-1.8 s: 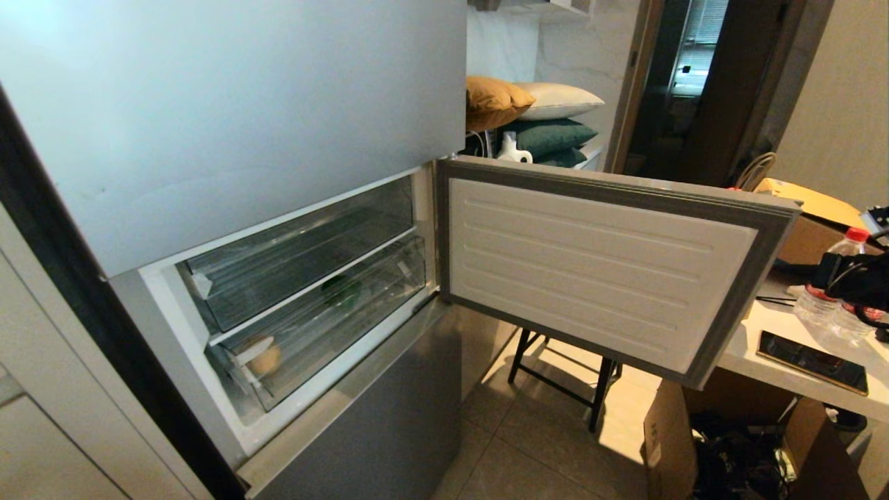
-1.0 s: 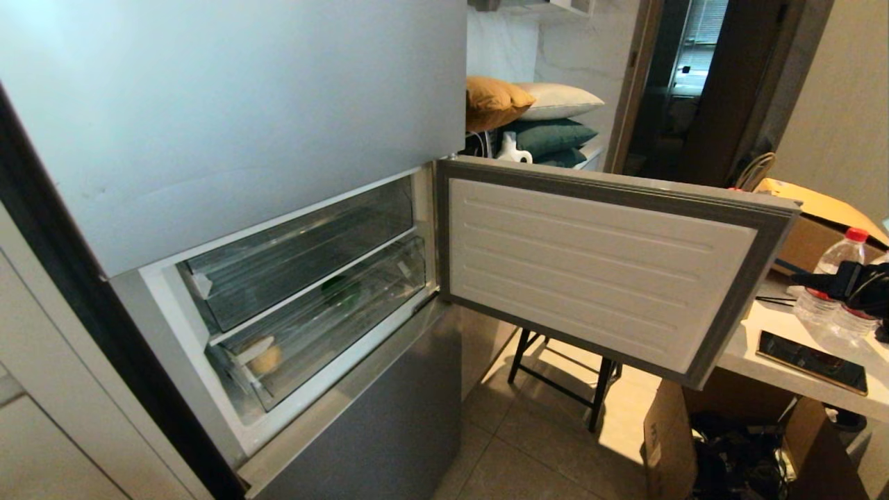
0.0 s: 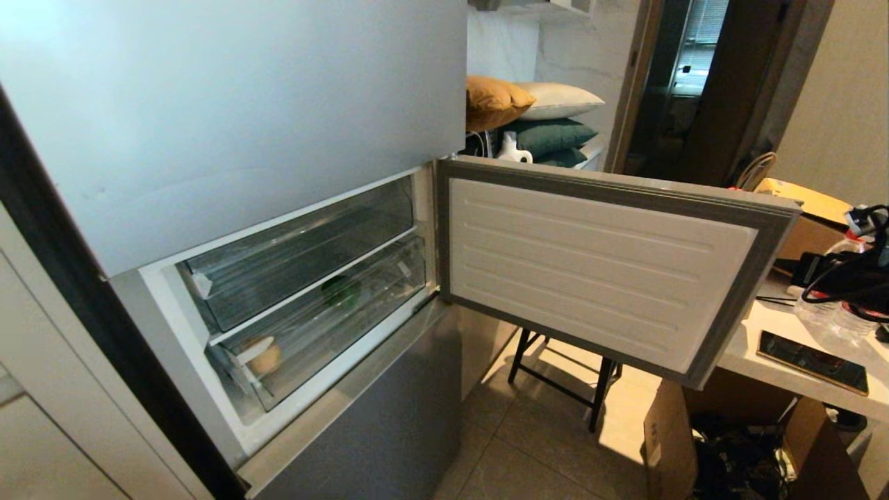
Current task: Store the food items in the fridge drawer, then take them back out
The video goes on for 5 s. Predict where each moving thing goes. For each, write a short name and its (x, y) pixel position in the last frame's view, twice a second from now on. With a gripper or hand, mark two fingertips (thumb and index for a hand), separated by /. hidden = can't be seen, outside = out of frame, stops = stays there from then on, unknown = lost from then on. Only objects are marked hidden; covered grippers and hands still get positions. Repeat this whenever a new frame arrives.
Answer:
silver middle fridge door: (600, 267) (600, 267) (601, 270) (599, 285) (592, 305) (570, 323) (533, 340) (478, 351) (397, 346) (354, 336) (330, 324)
robot's right gripper: (774, 259)/(775, 259) (770, 260)/(771, 260) (771, 262)/(771, 262) (762, 279)/(762, 279) (724, 307)/(724, 307) (666, 328)/(666, 328) (596, 330)/(596, 330) (513, 313)/(514, 313) (428, 273)/(429, 273) (413, 259)/(414, 259) (388, 241)/(389, 241)

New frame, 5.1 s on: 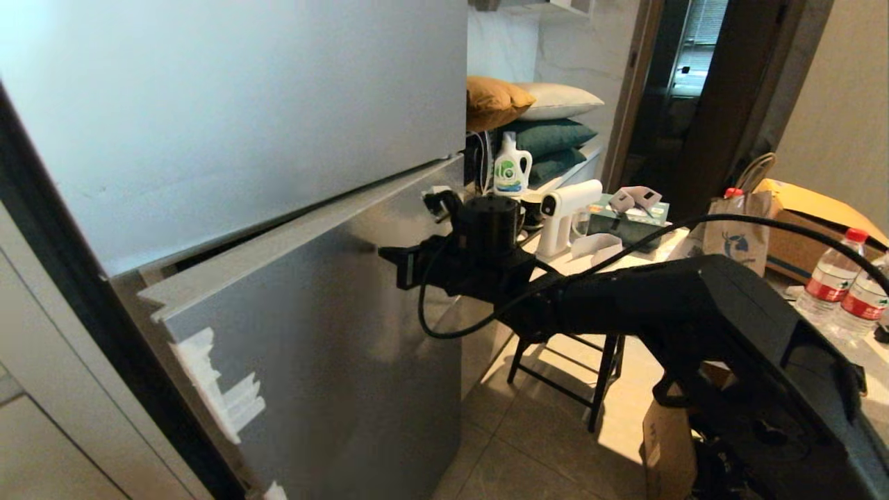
silver middle fridge door: (326, 322) (314, 307) (314, 307) (314, 307) (314, 307) (314, 307) (314, 307) (338, 302) (420, 291) (571, 300) (725, 318)
robot's right gripper: (384, 245)/(385, 245) (371, 260)/(372, 260) (381, 269)/(382, 269) (543, 262)/(544, 262) (855, 462)/(856, 461) outside outside stops

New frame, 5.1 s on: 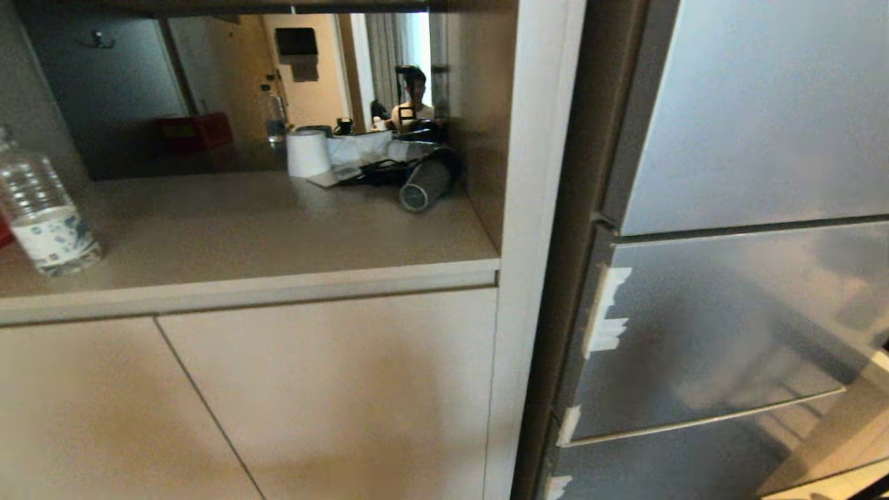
silver middle fridge door: (746, 324) (847, 358) (846, 358) (833, 354) (703, 314) (553, 285) (471, 290) (390, 295) (374, 296) stops
robot's left gripper: outside outside outside outside outside outside outside outside (105, 393)/(108, 393) (161, 336)/(164, 335) (164, 305)/(167, 305)

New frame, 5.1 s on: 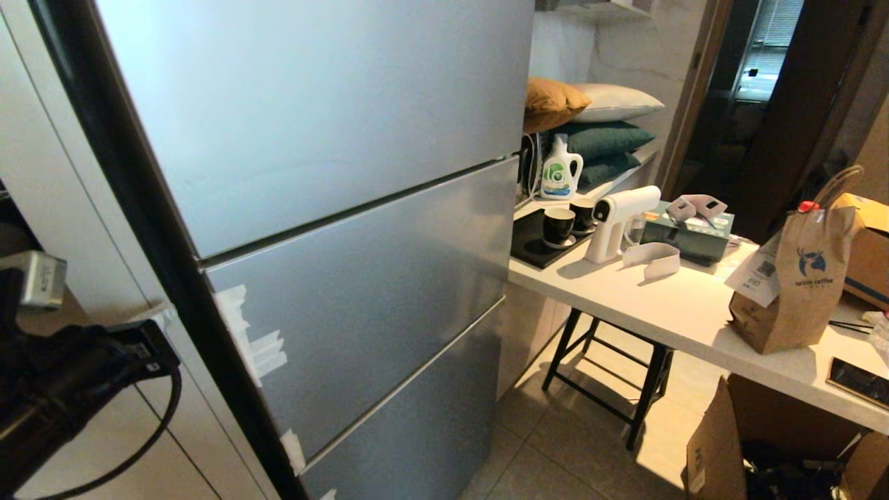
silver middle fridge door: (374, 296) (374, 296) (374, 296) (376, 296) (387, 303) (405, 313) (454, 327) (568, 329) (650, 316) (667, 285) (667, 274)
person's hand: outside outside (724, 174)/(714, 182) (734, 138)/(730, 144) outside outside outside outside outside outside outside
robot's left gripper: (164, 302)/(167, 302) (187, 298)/(190, 298) (208, 295)/(211, 295) (240, 304)/(242, 304) (272, 319)/(274, 319) (304, 332)/(306, 333) (352, 388)/(354, 390) (351, 397)/(353, 399) (205, 324)/(209, 325) outside outside

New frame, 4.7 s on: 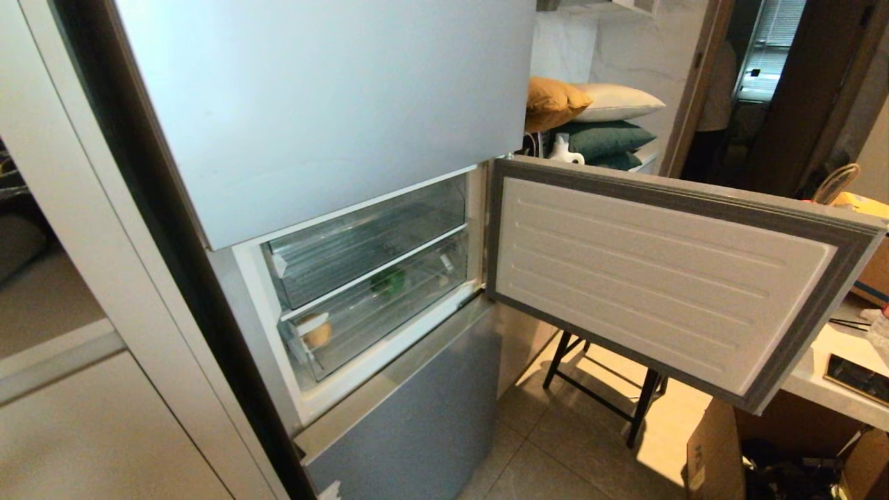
silver middle fridge door: (667, 274) (667, 274) (667, 274) (695, 279) (781, 297) (853, 312) (877, 299) (881, 261) (885, 225) (886, 206) (887, 186)

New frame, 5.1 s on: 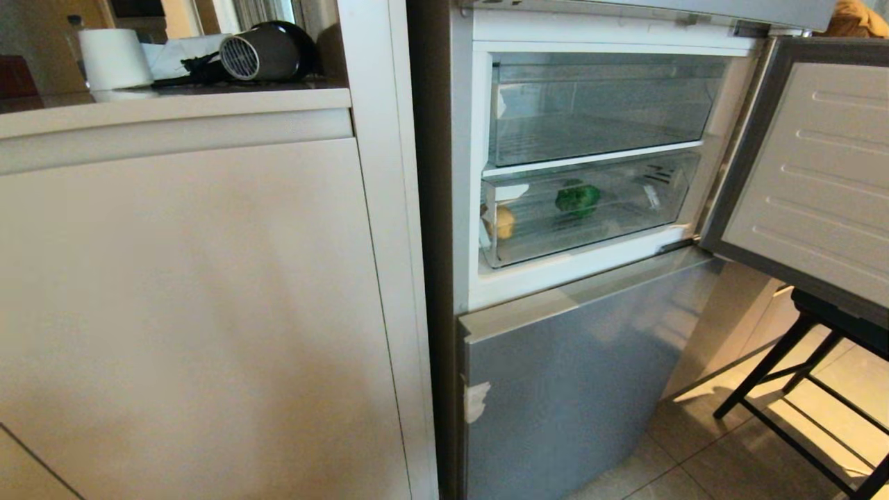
robot's right gripper: outside outside (778, 274)/(794, 274) (716, 257)/(770, 255) (658, 244)/(713, 238) (596, 230)/(649, 218) (575, 227)/(628, 214) (580, 213)/(636, 197) (584, 199)/(641, 185) (588, 194)/(644, 181) (591, 188)/(647, 175)

